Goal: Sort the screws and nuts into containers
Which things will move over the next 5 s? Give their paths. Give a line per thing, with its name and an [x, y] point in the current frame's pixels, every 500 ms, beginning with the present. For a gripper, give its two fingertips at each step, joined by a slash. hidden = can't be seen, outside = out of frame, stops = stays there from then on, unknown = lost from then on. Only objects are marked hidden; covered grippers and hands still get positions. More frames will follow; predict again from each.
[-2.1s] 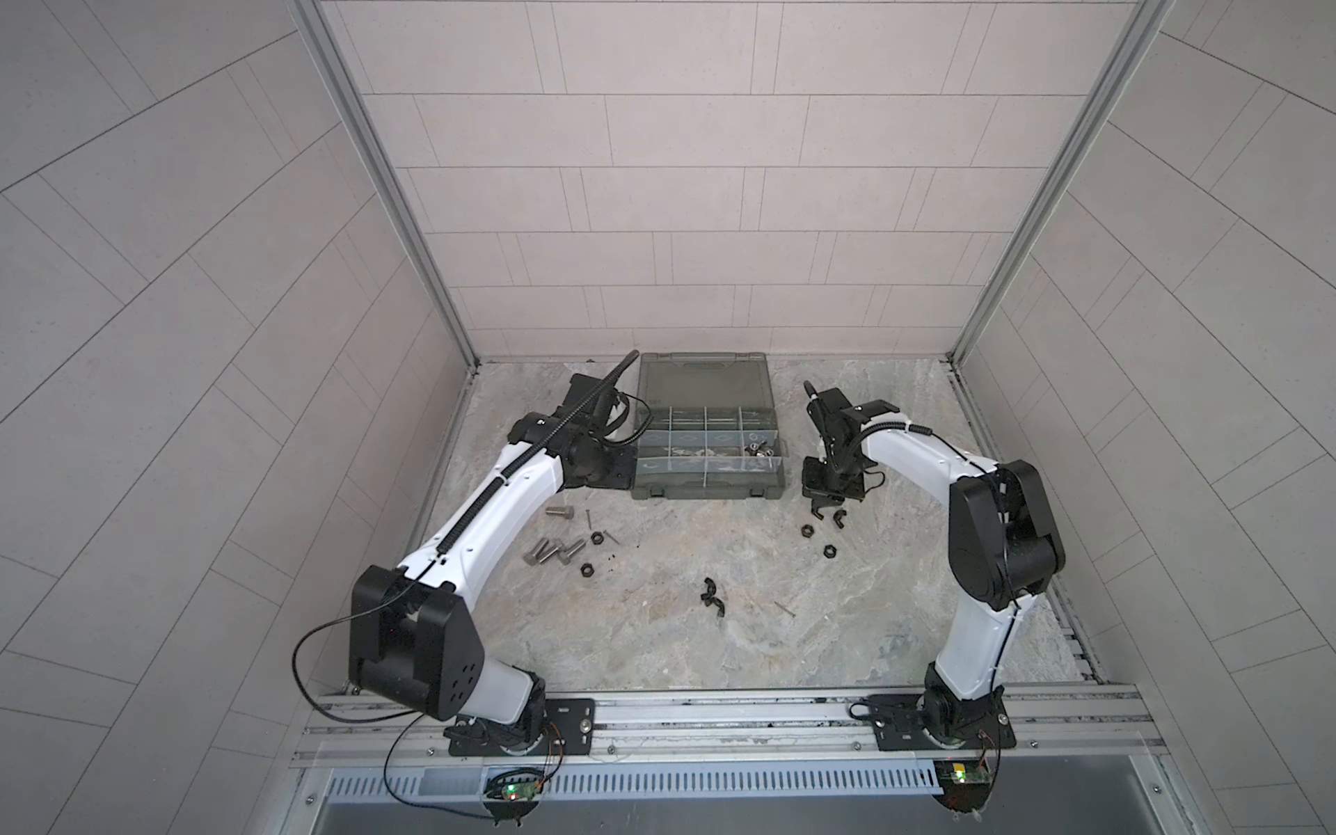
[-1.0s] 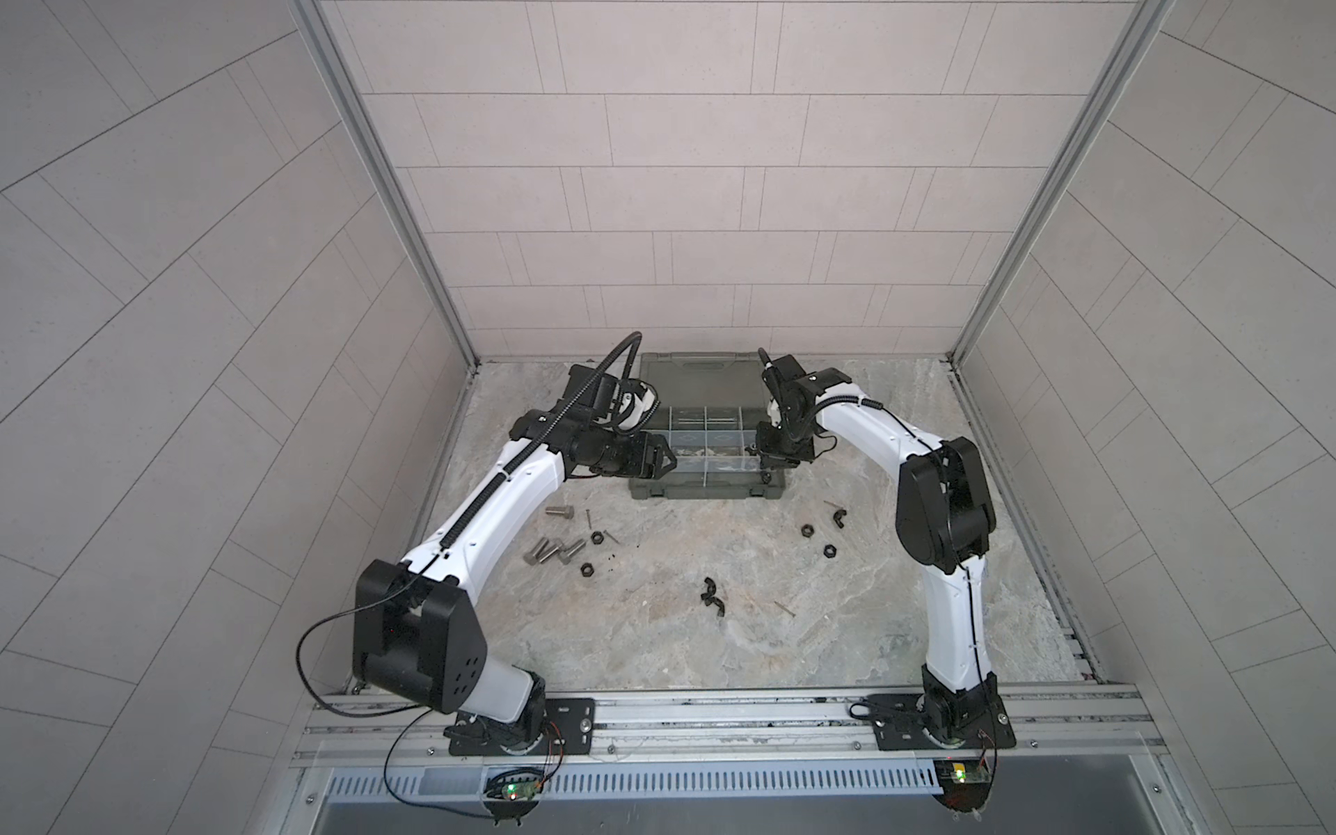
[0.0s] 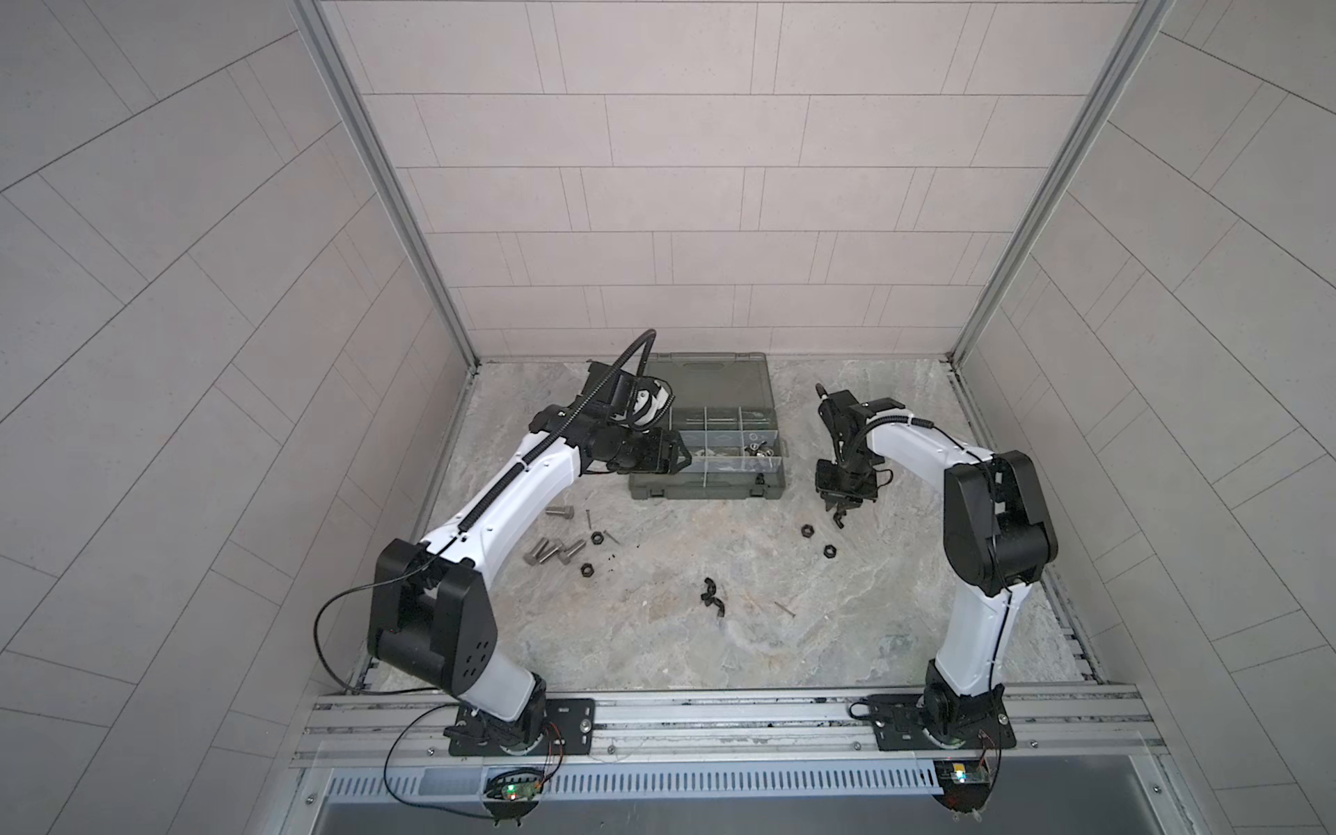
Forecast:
black wing nut 2: [839, 518] [839, 518] [838, 517] [836, 516] [831, 507] [807, 478] [775, 459] [767, 474] stops
left gripper: [685, 466]/[689, 455] [689, 468]/[693, 457] [687, 468]/[691, 457] [686, 468]/[690, 457] [685, 468]/[689, 457] [682, 469]/[687, 459] [673, 479]/[680, 469] [659, 496]/[665, 486] [637, 517]/[642, 507] [609, 524]/[613, 513] [593, 529]/[597, 519]
right gripper: [827, 507]/[843, 509] [833, 512]/[849, 514] [832, 513]/[845, 514] [831, 511]/[840, 514] [826, 503]/[835, 505] [802, 473]/[811, 475] [771, 454]/[780, 456] [758, 461]/[770, 465] [758, 465]/[770, 469] [768, 482]/[777, 490] [770, 495]/[779, 503]

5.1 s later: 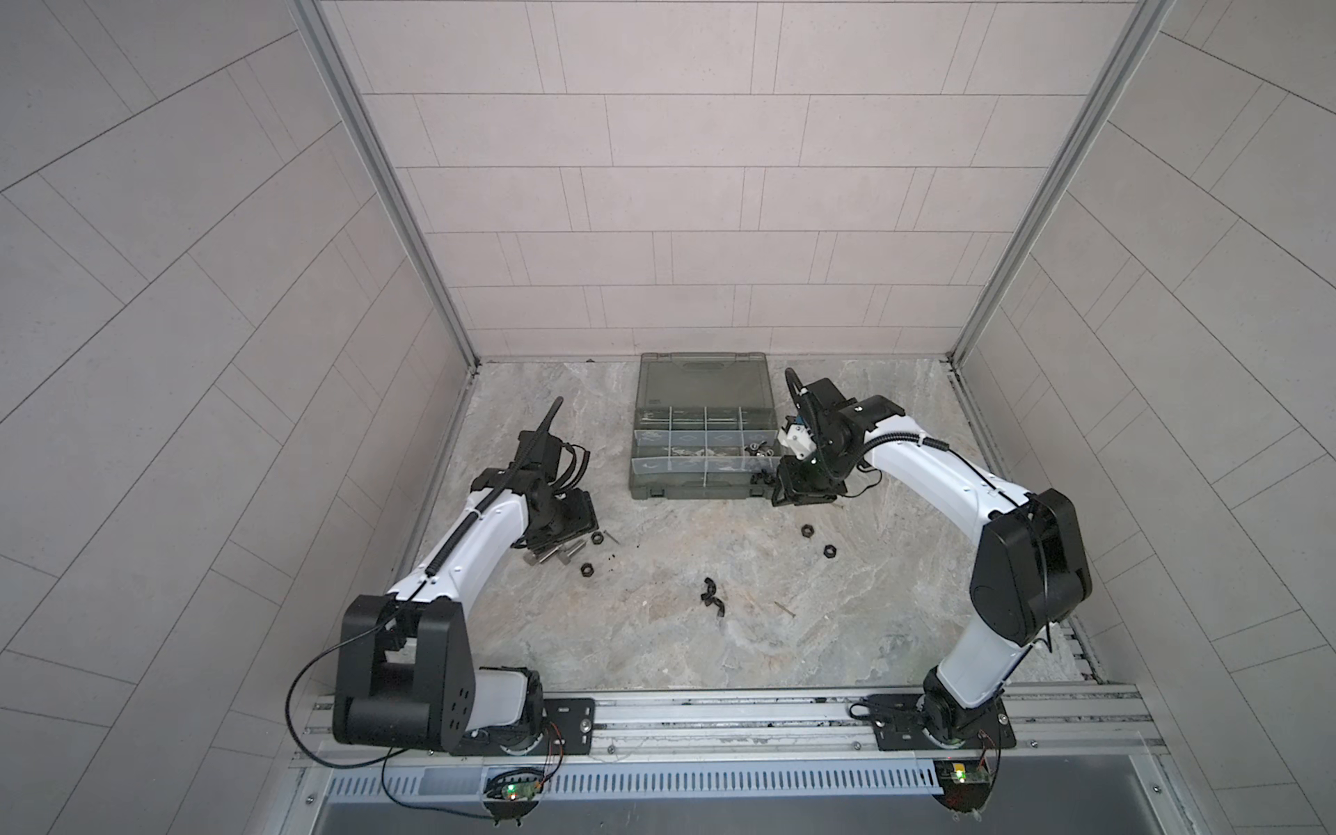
black wing nut 3: [708, 589] [708, 589] [708, 589] [708, 589] [708, 589] [708, 589] [707, 589] [712, 579] [751, 593] [775, 609] [777, 612]
left gripper: [591, 530]/[595, 520] [597, 539]/[603, 528] [638, 555]/[647, 549] [679, 572]/[692, 570] [702, 586]/[717, 587] [700, 590]/[715, 593] [700, 590]/[713, 594] [708, 577]/[719, 582] [718, 557]/[732, 560] [703, 540]/[716, 540] [671, 531]/[683, 526]
right gripper: [770, 497]/[779, 505] [770, 505]/[779, 514] [795, 516]/[803, 526] [820, 526]/[828, 538] [836, 535]/[844, 548] [839, 538]/[847, 550] [842, 535]/[851, 548] [847, 532]/[855, 544] [855, 528]/[863, 540] [834, 543]/[843, 555] [793, 574]/[803, 584]

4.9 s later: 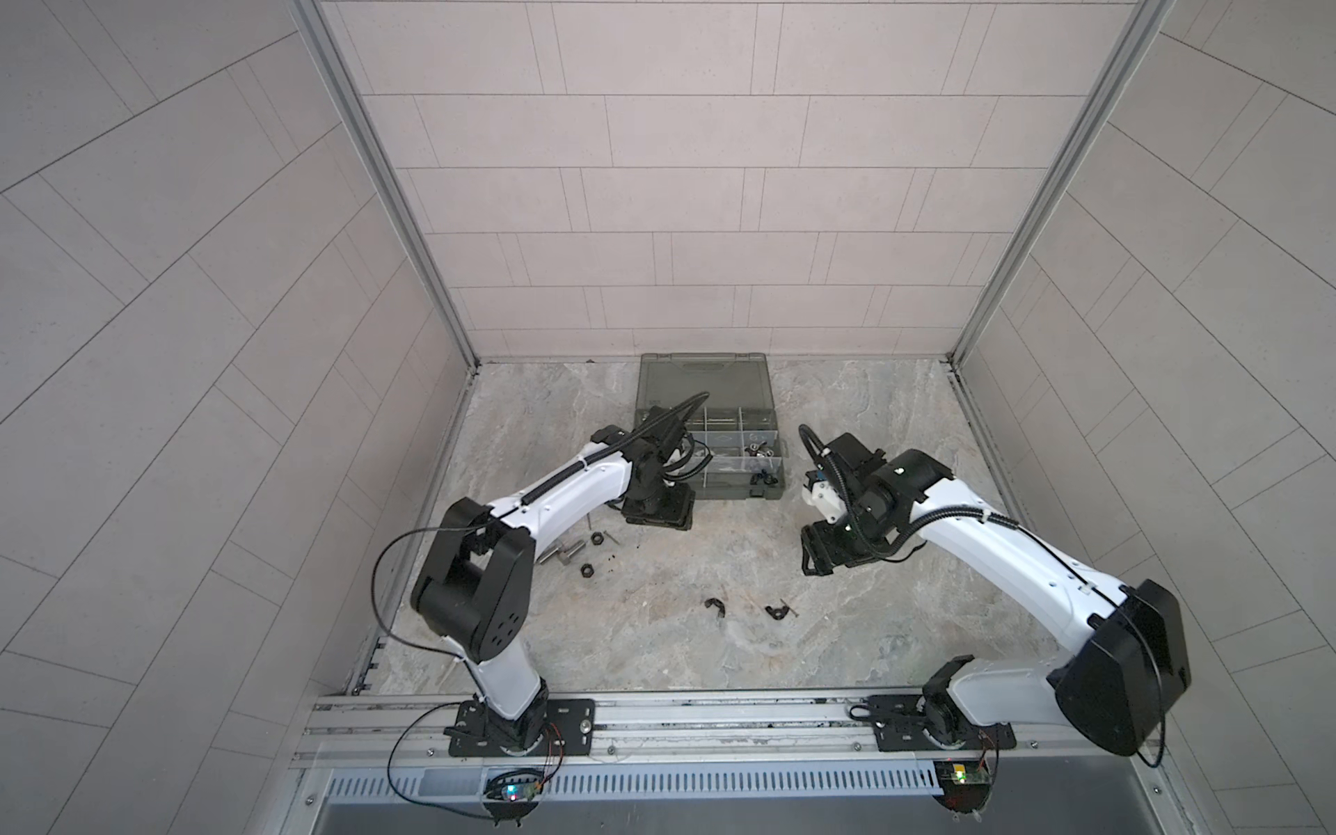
black wing nut 3: [777, 612] [777, 612] [777, 612] [777, 612] [777, 613] [778, 616] [771, 610] [756, 567] [751, 503] [757, 471] [760, 475]
left gripper: [676, 528]/[689, 526] [655, 531]/[664, 522] [638, 531]/[646, 518] [634, 532]/[642, 518] [628, 533]/[640, 518] [622, 533]/[634, 520] [620, 530]/[632, 517] [623, 519]/[636, 506] [627, 506]/[643, 493] [631, 497]/[648, 484] [632, 493]/[649, 481]
right gripper: [802, 566]/[812, 576] [778, 594]/[791, 600] [768, 611]/[783, 614] [766, 616]/[783, 614] [767, 619]/[783, 614] [772, 620]/[783, 616] [765, 612]/[775, 608] [750, 569]/[760, 566] [746, 504]/[755, 502] [753, 471]/[761, 469] [754, 473]/[767, 471]

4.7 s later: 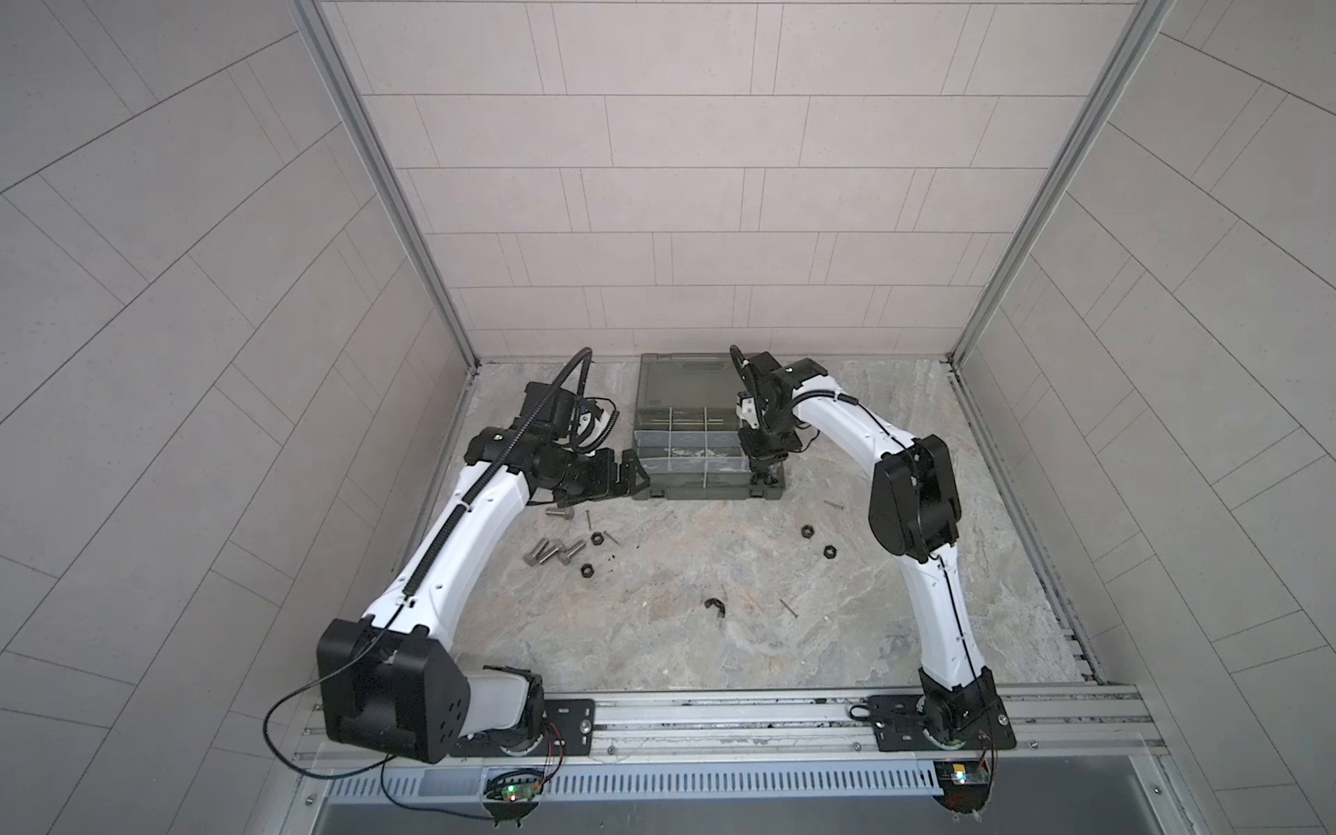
black wing nut 4: [716, 605] [716, 605] [716, 605] [716, 605] [716, 605] [716, 605] [716, 605] [717, 597] [724, 553] [740, 481] [751, 474]
left gripper: [632, 495]/[649, 482] [632, 493]/[649, 480] [622, 520]/[640, 504] [615, 539]/[632, 521] [612, 545]/[629, 527] [610, 549]/[628, 529] [609, 551]/[628, 530] [609, 550]/[628, 529] [614, 533]/[630, 513] [626, 494]/[642, 476] [636, 476]/[653, 460]
right gripper: [756, 468]/[764, 466] [754, 476]/[768, 474] [729, 556]/[742, 552] [714, 597]/[728, 593] [712, 607]/[726, 603] [713, 610]/[725, 605] [714, 610]/[723, 605] [714, 600]/[722, 596] [720, 555]/[728, 551] [736, 481]/[745, 479] [747, 472]/[755, 471]

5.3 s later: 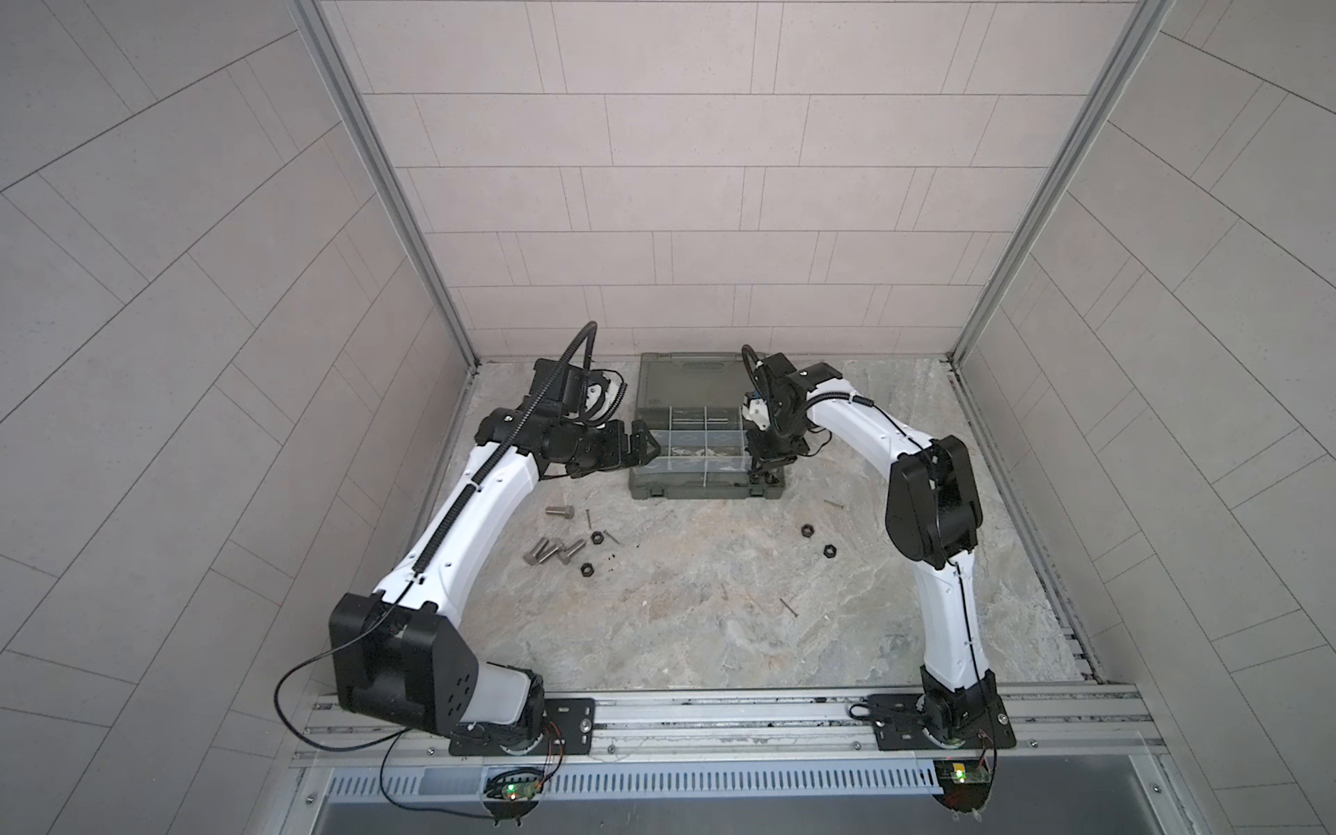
thin metal screw: [789, 607] [789, 607] [789, 607] [789, 607] [789, 607] [789, 607] [789, 607] [789, 607] [781, 596] [763, 545] [746, 489]
left gripper: [643, 463]/[660, 449] [643, 468]/[660, 453] [647, 472]/[666, 457] [645, 481]/[662, 468] [642, 490]/[659, 477] [640, 495]/[657, 483] [637, 500]/[654, 489] [637, 502]/[653, 492] [635, 500]/[652, 491] stops
right gripper: [754, 466]/[762, 466] [756, 463]/[768, 466] [779, 532]/[791, 530] [777, 558]/[790, 554] [777, 582]/[790, 578] [780, 593]/[792, 590] [782, 603]/[795, 601] [783, 607]/[792, 605] [774, 596]/[783, 594] [757, 545]/[765, 543] [739, 489]/[748, 487]

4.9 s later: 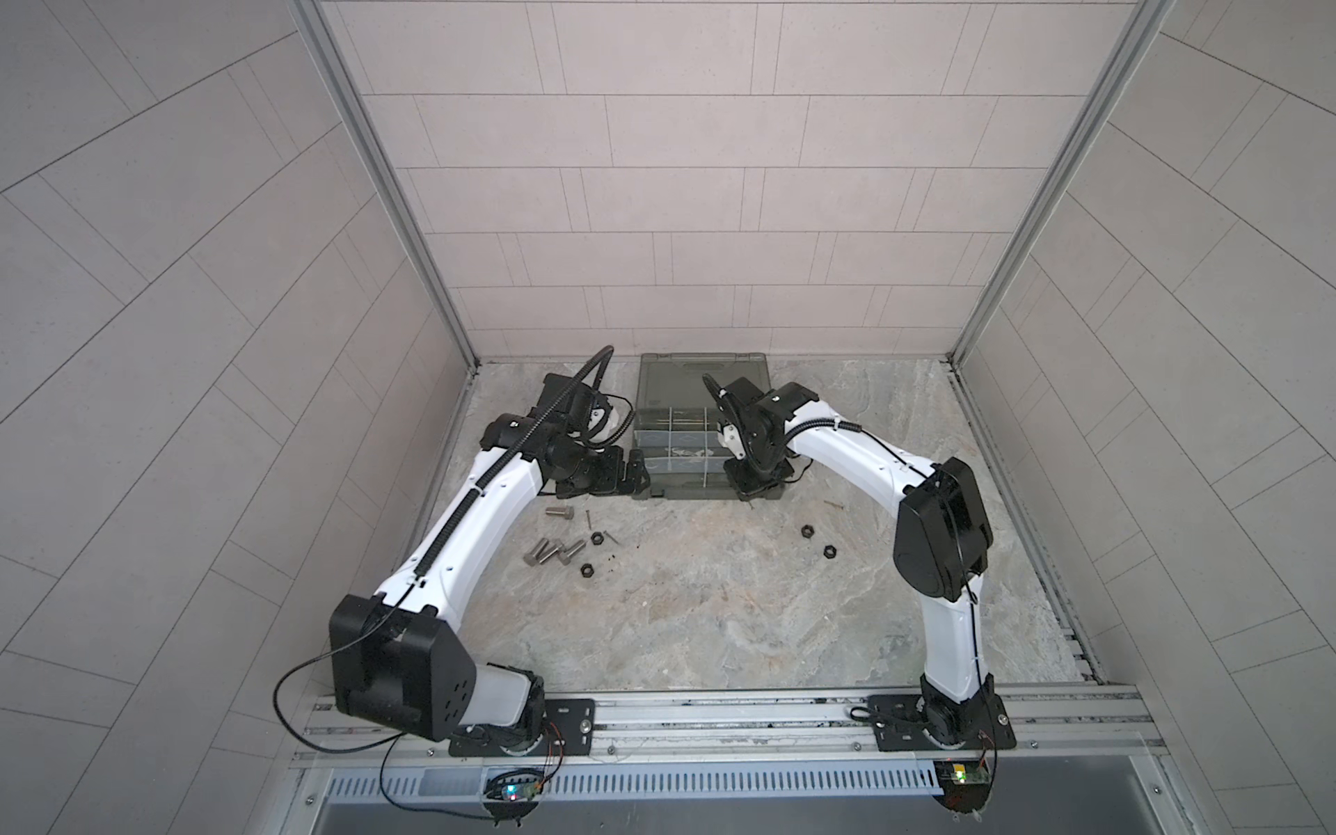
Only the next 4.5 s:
thin metal screw: [747, 497] [739, 459] [739, 447] hidden hidden hidden hidden hidden hidden hidden
left gripper: [635, 493]/[651, 482] [630, 486]/[647, 476] [628, 486]/[645, 476] [628, 485]/[645, 475] [630, 481]/[647, 472] [646, 475]/[663, 464] [685, 480]/[701, 467] stops
right gripper: [741, 497]/[749, 495] [733, 459]/[741, 457] [732, 447]/[741, 445] [730, 442]/[741, 440] [732, 441]/[744, 441] [771, 456]/[784, 455] [812, 507]/[825, 504] [828, 499]/[840, 497] stops

